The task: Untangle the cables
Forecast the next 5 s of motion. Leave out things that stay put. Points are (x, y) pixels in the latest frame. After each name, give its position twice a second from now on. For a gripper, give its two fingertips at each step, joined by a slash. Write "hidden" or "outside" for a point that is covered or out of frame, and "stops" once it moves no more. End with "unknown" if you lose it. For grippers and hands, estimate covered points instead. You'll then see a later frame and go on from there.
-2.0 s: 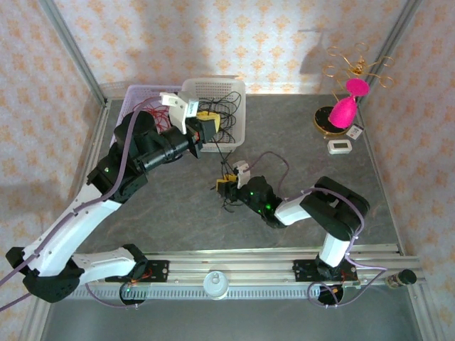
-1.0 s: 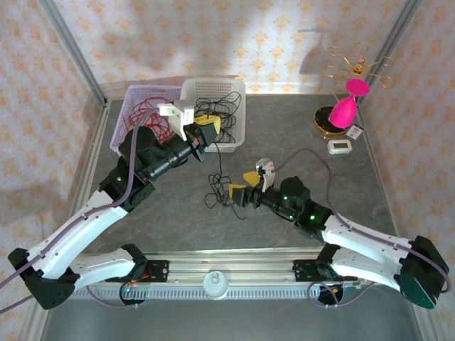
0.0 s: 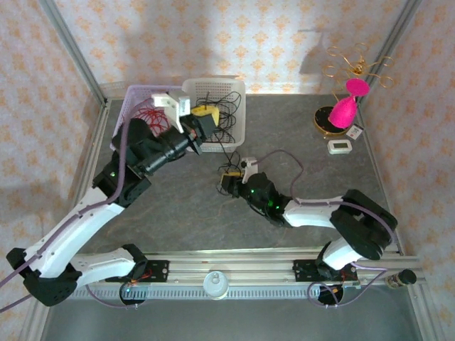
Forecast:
thin black cable: (223, 147) (207, 132) (215, 139) (215, 142) (212, 146) (210, 151) (209, 149) (210, 144) (217, 142) (214, 141) (210, 141)
thin black cable: (230, 166) (229, 175) (231, 175) (229, 173) (232, 174) stops
thin black cable: (230, 181) (234, 193) (245, 207) (228, 200) (231, 203) (233, 208) stops
thin black cable: (227, 187) (235, 201) (236, 203) (232, 213) (230, 217) stops
robot's left gripper: (217, 109)/(217, 109) (193, 80)/(193, 80) (200, 91)/(200, 91) (203, 100)/(203, 100) (204, 110)/(204, 110) (202, 113)/(202, 113) (202, 113)/(202, 113) (196, 112)/(196, 112) (177, 117)/(177, 117) (147, 110)/(147, 110) (142, 96)/(142, 96)
robot's right gripper: (223, 175)/(230, 175) (229, 187)/(237, 186) (229, 182)/(241, 179) (232, 165)/(245, 163) (249, 186)/(264, 186) (232, 175)/(245, 173) (210, 184)/(214, 182) (224, 168)/(224, 168) (246, 147)/(246, 147) (267, 148)/(267, 148) (267, 166)/(268, 166)

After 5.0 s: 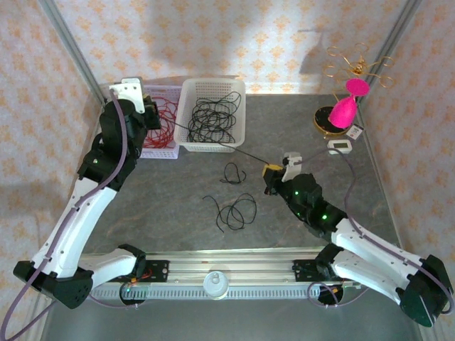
thin black cable: (210, 141) (178, 139) (181, 143) (186, 146) (194, 140) (200, 125) (205, 109) (208, 99) (208, 114) stops
robot's left gripper: (142, 96)/(142, 96) (145, 81)/(145, 81) (163, 99)/(163, 99) (171, 106)/(171, 106) (171, 109)/(171, 109) (155, 133)/(174, 137) (159, 158)/(177, 163) (162, 163)/(179, 168) (168, 160)/(184, 165) (169, 161)/(185, 165) (172, 163)/(186, 167)
robot's right gripper: (267, 166)/(267, 166) (250, 183)/(264, 177) (199, 157)/(207, 142) (177, 159)/(179, 150) (176, 144)/(176, 144) (191, 82)/(192, 82) (208, 68)/(209, 68) (206, 82)/(206, 82) (208, 105)/(213, 105) (212, 106)/(223, 105) (229, 112)/(239, 111)

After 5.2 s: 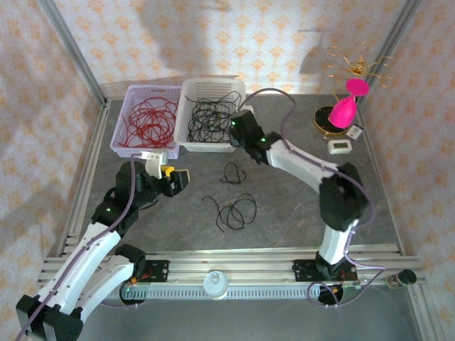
thin black cable: (233, 174) (233, 174) (233, 174) (235, 175) (233, 167) (228, 160) (226, 161) (222, 159) (223, 151) (224, 150) (205, 162)
robot's left gripper: (174, 168)/(187, 171) (176, 173)/(189, 175) (176, 173)/(189, 175) (177, 173)/(189, 175) (199, 172)/(208, 176) (211, 169)/(218, 172) (217, 169)/(224, 169) (218, 162)/(218, 162) (200, 168)/(200, 168) (184, 165)/(184, 165) (172, 155)/(172, 155)
robot's right gripper: (235, 132)/(247, 131) (227, 178)/(237, 173) (226, 185)/(233, 179) (229, 176)/(230, 176) (223, 160)/(224, 160) (221, 149)/(221, 149) (218, 151)/(219, 151) (218, 148)/(218, 148) (251, 126)/(252, 126) (294, 121)/(295, 121) (277, 144)/(296, 150)

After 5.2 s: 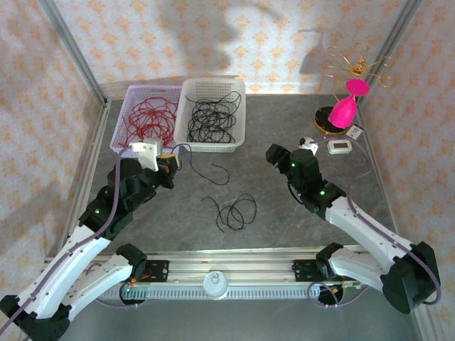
thin black cable: (198, 166) (197, 165) (196, 164) (199, 152) (202, 136) (206, 121) (204, 101) (208, 106) (211, 119) stops
robot's left gripper: (175, 155)/(175, 155) (177, 147)/(177, 147) (175, 148)/(175, 148) (165, 144)/(165, 144) (165, 136)/(165, 136) (176, 87)/(176, 87) (187, 56)/(187, 56) (198, 63)/(198, 63) (206, 98)/(210, 98) (202, 109)/(212, 110) (190, 152)/(202, 153)
robot's right gripper: (273, 148)/(289, 156) (209, 176)/(224, 169) (208, 168)/(211, 167) (245, 160)/(245, 160) (260, 151)/(263, 159) (287, 147)/(293, 158) (292, 160)/(304, 168) (288, 166)/(302, 173) (280, 171)/(294, 178) (274, 174)/(288, 179) (256, 182)/(269, 183)

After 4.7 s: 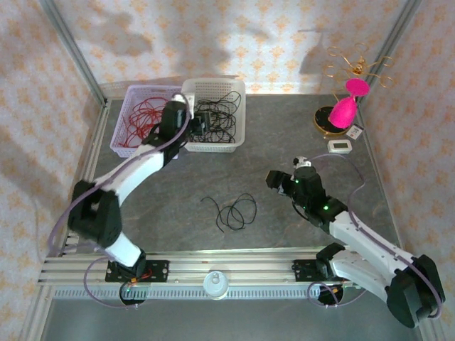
thin black cable: (233, 208) (233, 208) (233, 207) (234, 207) (232, 190) (231, 173) (230, 167) (228, 164) (226, 157) (226, 150) (215, 143)
thin black cable: (230, 217) (230, 217) (230, 217) (230, 217) (229, 205) (227, 193) stops
robot's left gripper: (194, 113)/(206, 114) (186, 175)/(197, 176) (183, 180)/(194, 180) (183, 181)/(194, 180) (185, 180)/(196, 180) (204, 166)/(217, 172) (220, 165)/(222, 166) (218, 158)/(218, 158) (217, 158)/(217, 158) (210, 147)/(210, 147) (197, 133)/(197, 133)
robot's right gripper: (270, 174)/(284, 178) (246, 192)/(258, 190) (246, 195)/(254, 193) (248, 196)/(254, 195) (252, 186)/(253, 186) (252, 154)/(252, 154) (248, 156)/(248, 156) (248, 151)/(253, 149) (240, 150)/(250, 151) (244, 161)/(255, 165) (263, 167)/(268, 169)

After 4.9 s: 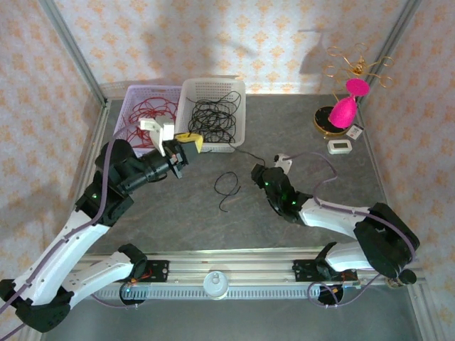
thin black cable: (223, 144) (188, 139) (209, 123) (212, 104) (214, 101) (219, 105) (214, 119) stops
robot's left gripper: (201, 137)/(201, 137) (180, 110)/(180, 110) (181, 91)/(181, 91) (202, 71)/(202, 71) (201, 66)/(201, 66) (213, 73)/(213, 73) (199, 97)/(207, 96) (190, 106)/(202, 105) (177, 142)/(193, 144) (179, 145)/(194, 149) (179, 145)/(195, 149)
robot's right gripper: (258, 166)/(265, 168) (275, 170)/(275, 170) (281, 169)/(287, 171) (264, 174)/(272, 173) (263, 174)/(271, 172) (262, 176)/(270, 174) (260, 179)/(268, 177) (259, 180)/(268, 178) (239, 182)/(249, 180) (215, 206)/(227, 203) (223, 210)/(225, 210)

